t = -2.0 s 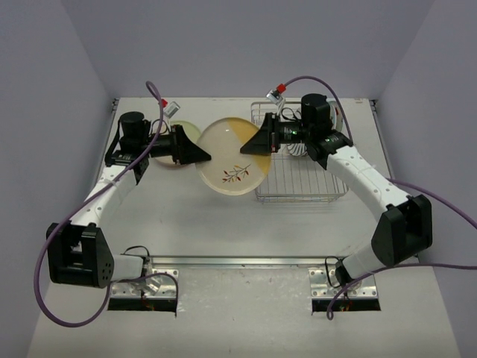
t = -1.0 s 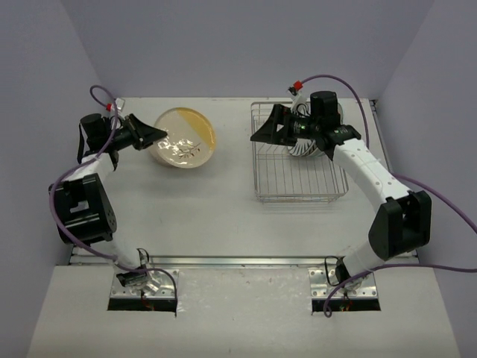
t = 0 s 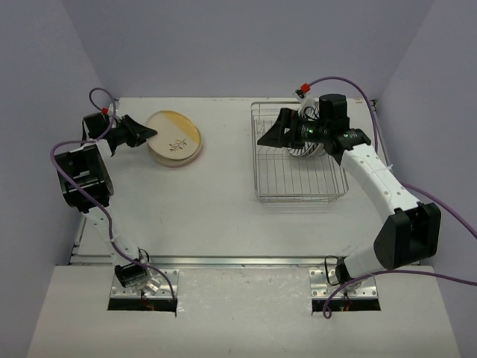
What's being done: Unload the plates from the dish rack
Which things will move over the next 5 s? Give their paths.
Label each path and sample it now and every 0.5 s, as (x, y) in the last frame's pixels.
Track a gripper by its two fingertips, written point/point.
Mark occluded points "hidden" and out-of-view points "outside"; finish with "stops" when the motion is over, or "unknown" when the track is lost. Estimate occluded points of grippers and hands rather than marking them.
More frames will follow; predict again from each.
white plate with blue stripes: (303, 131) (303, 131) (303, 131) (303, 131) (303, 131) (303, 131) (302, 131) (300, 129) (293, 129) (265, 125) (245, 139)
robot's left gripper: (156, 134)/(156, 133) (149, 144)/(155, 141) (142, 140)/(160, 139) (126, 115)/(151, 116) (146, 127)/(171, 131) (147, 128)/(173, 132) (151, 127)/(175, 130) (152, 127)/(176, 130) (152, 124)/(177, 126) (185, 125)/(199, 133) (200, 143)/(209, 150)
robot's right gripper: (259, 141)/(274, 143) (259, 142)/(274, 144) (260, 142)/(276, 144) (297, 125)/(320, 126) (307, 125)/(325, 125) (305, 125)/(322, 125) (299, 126)/(314, 127) (304, 129)/(306, 129) (315, 126)/(317, 126) (288, 116)/(290, 116) (258, 141)/(259, 141)

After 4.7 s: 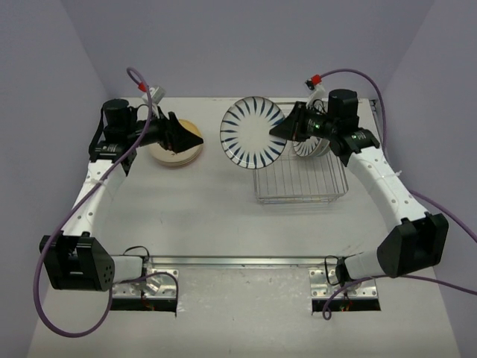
white plate with blue stripes: (253, 133) (240, 143) (216, 145) (183, 136) (172, 139) (169, 138) (169, 138) (170, 139) stops
robot's left gripper: (191, 132)/(202, 141) (204, 148)/(211, 153) (207, 153)/(207, 153) (163, 141)/(164, 141) (157, 145)/(157, 144) (149, 144)/(154, 138) (133, 143)/(146, 137) (139, 146)/(152, 141) (149, 145)/(162, 142) (136, 139)/(152, 135) (141, 121)/(161, 124)
robot's right gripper: (272, 130)/(273, 130) (253, 143)/(254, 143) (246, 146)/(248, 146) (244, 140)/(259, 141) (253, 137)/(271, 136) (257, 140)/(275, 138) (265, 140)/(286, 136) (267, 141)/(289, 137) (267, 141)/(289, 137) (280, 134)/(305, 132) (311, 122)/(334, 124)

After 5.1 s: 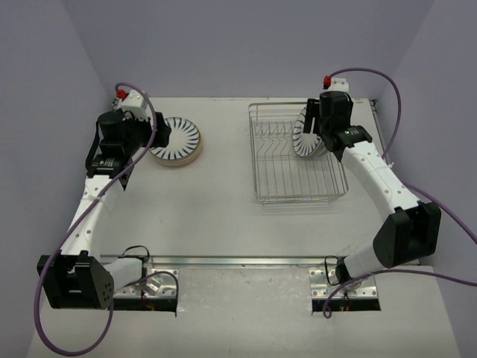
white plate with blue stripes: (309, 131) (309, 130) (306, 129) (308, 129) (300, 121) (271, 120) (252, 137) (236, 149) (217, 147) (185, 137) (171, 134)
robot's left gripper: (147, 124)/(167, 127) (162, 126)/(182, 131) (162, 125)/(182, 131) (163, 126)/(183, 132) (167, 126)/(188, 132) (199, 128)/(212, 137) (213, 142)/(221, 147) (220, 149)/(221, 150) (187, 139)/(187, 139) (158, 131)/(158, 131) (152, 136)/(158, 131)
robot's right gripper: (312, 122)/(335, 124) (308, 128)/(329, 129) (304, 128)/(322, 129) (312, 129)/(314, 129) (322, 121)/(324, 121) (284, 121)/(285, 121) (262, 143)/(262, 143) (255, 146)/(256, 146) (254, 145)/(268, 145) (263, 142)/(280, 141) (264, 143)/(281, 142)

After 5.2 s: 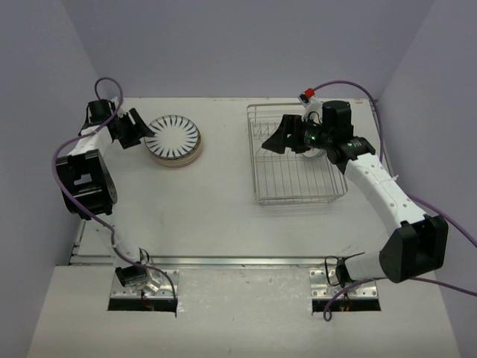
watermelon pattern plate: (316, 130) (316, 130) (316, 130) (316, 130) (316, 130) (314, 129) (314, 128) (306, 110) (251, 132) (239, 145) (221, 140)
robot's left gripper: (143, 140)/(154, 134) (131, 138)/(147, 134) (166, 117)/(184, 122) (173, 121)/(193, 127) (173, 121)/(192, 127) (173, 121)/(193, 127) (173, 121)/(195, 128) (182, 121)/(203, 127) (199, 124)/(210, 130) (212, 137)/(217, 141) (213, 144)/(214, 144)
robot's right gripper: (264, 144)/(281, 143) (280, 137)/(302, 136) (316, 124)/(339, 125) (316, 124)/(337, 126) (312, 125)/(332, 127) (316, 126)/(322, 127) (327, 128)/(328, 128) (325, 108)/(326, 108) (275, 125)/(275, 124) (259, 139)/(260, 139) (254, 140)/(259, 139)

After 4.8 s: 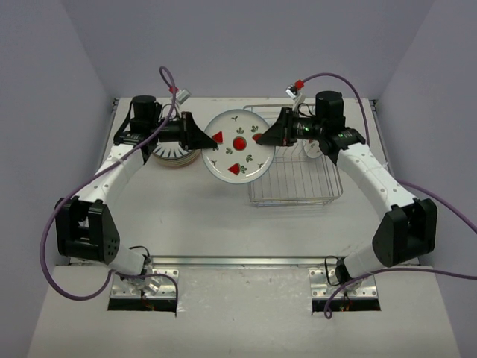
watermelon pattern plate: (238, 146) (194, 131) (172, 131) (169, 132) (170, 135) stops
watermelon pattern plate: (319, 131) (319, 131) (319, 131) (319, 131) (319, 131) (319, 131) (319, 131) (317, 131) (318, 122) (297, 110) (260, 119)
robot's left gripper: (217, 144)/(217, 144) (182, 133)/(183, 133) (154, 130)/(155, 130) (148, 134)/(155, 129) (130, 134)/(149, 129) (144, 120)/(167, 122) (159, 119)/(182, 124) (160, 122)/(183, 127) (160, 122)/(183, 127) (179, 121)/(199, 126) (213, 129)/(222, 136)
robot's right gripper: (257, 140)/(257, 140) (253, 136)/(268, 135) (259, 134)/(276, 132) (259, 135)/(277, 133) (264, 133)/(285, 131) (309, 118)/(337, 121) (321, 120)/(345, 124) (327, 126)/(329, 126) (332, 121)/(334, 121) (332, 96)/(333, 96) (283, 109)/(283, 109)

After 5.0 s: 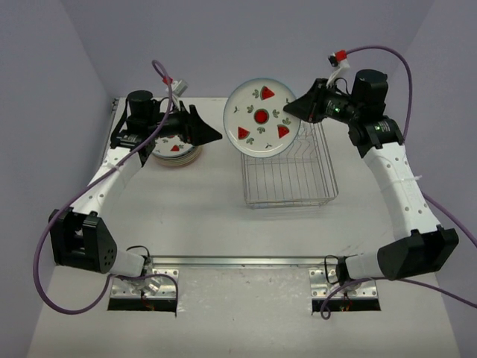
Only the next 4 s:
watermelon pattern plate: (262, 118) (244, 139) (195, 121) (170, 126) (165, 132) (168, 135) stops
robot's left gripper: (211, 128)/(221, 136) (225, 138)/(225, 139) (187, 127)/(187, 127) (151, 126)/(152, 126) (147, 136)/(154, 131) (129, 137)/(144, 132) (134, 140)/(149, 135) (148, 143)/(162, 138) (147, 143)/(163, 138)
robot's right gripper: (286, 106)/(287, 106) (262, 127)/(263, 127) (260, 124)/(278, 123) (267, 129)/(288, 127) (267, 129)/(288, 127) (268, 130)/(289, 128) (269, 132)/(290, 129) stops

